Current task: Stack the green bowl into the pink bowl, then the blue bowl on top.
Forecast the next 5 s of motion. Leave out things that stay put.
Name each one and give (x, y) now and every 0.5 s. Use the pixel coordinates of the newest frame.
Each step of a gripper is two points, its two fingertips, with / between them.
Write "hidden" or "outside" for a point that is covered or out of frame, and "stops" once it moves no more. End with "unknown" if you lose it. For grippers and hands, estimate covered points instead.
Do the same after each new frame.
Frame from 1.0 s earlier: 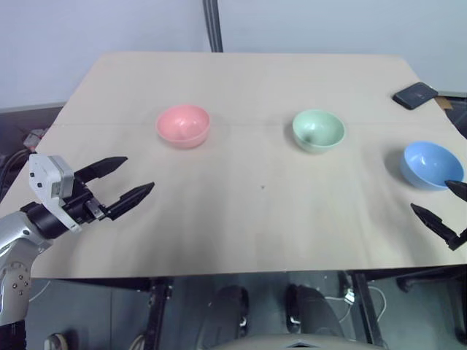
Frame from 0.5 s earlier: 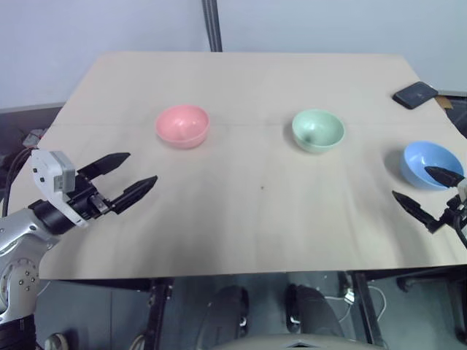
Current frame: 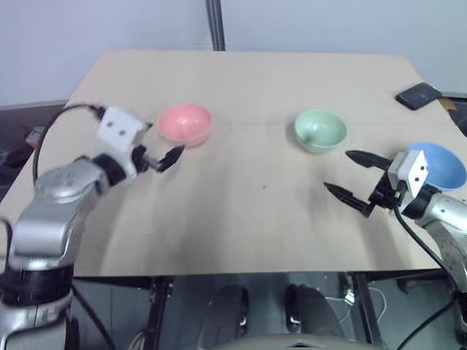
pink bowl: (183, 126) (181, 124) (229, 137) (263, 181) (253, 180) (257, 182) stops
green bowl: (318, 131) (318, 131) (318, 131) (316, 130) (307, 128) (314, 129) (293, 115) (277, 140) (268, 161) (262, 177) (260, 177)
blue bowl: (434, 166) (432, 166) (432, 166) (428, 164) (420, 158) (425, 160) (425, 160) (426, 160) (427, 161) (430, 162) (414, 146)
left gripper: (153, 124)/(185, 146) (175, 128)/(195, 143) (232, 147)/(241, 159) (265, 192)/(258, 217) (213, 171)/(225, 200) (196, 182)/(212, 210) (188, 168)/(207, 191) (202, 161)/(218, 187) (221, 152)/(233, 183) (237, 144)/(245, 179) (233, 155)/(243, 188)
right gripper: (345, 152)/(323, 182) (317, 142)/(296, 176) (318, 141)/(296, 174) (331, 146)/(306, 174) (324, 126)/(307, 156) (307, 146)/(304, 161) (291, 139)/(282, 149) (321, 150)/(303, 160) (364, 152)/(340, 163) (402, 156)/(372, 168) (389, 150)/(374, 156)

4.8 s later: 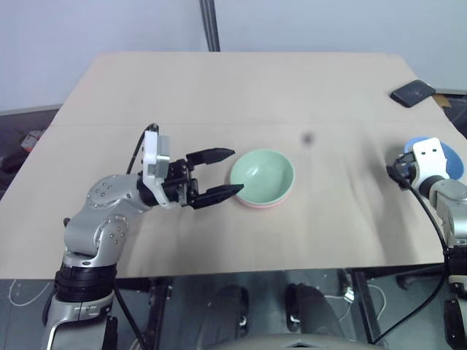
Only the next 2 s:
blue bowl: (433, 160) (386, 125) (302, 139) (281, 160) (266, 177)
left gripper: (235, 152)/(244, 186) (230, 159)/(241, 191) (219, 169)/(233, 198) (215, 170)/(229, 199) (209, 168)/(225, 195)
right gripper: (403, 159)/(386, 167) (369, 136)/(355, 139) (292, 157)/(280, 166) (275, 156)/(268, 174) (281, 149)/(274, 172)

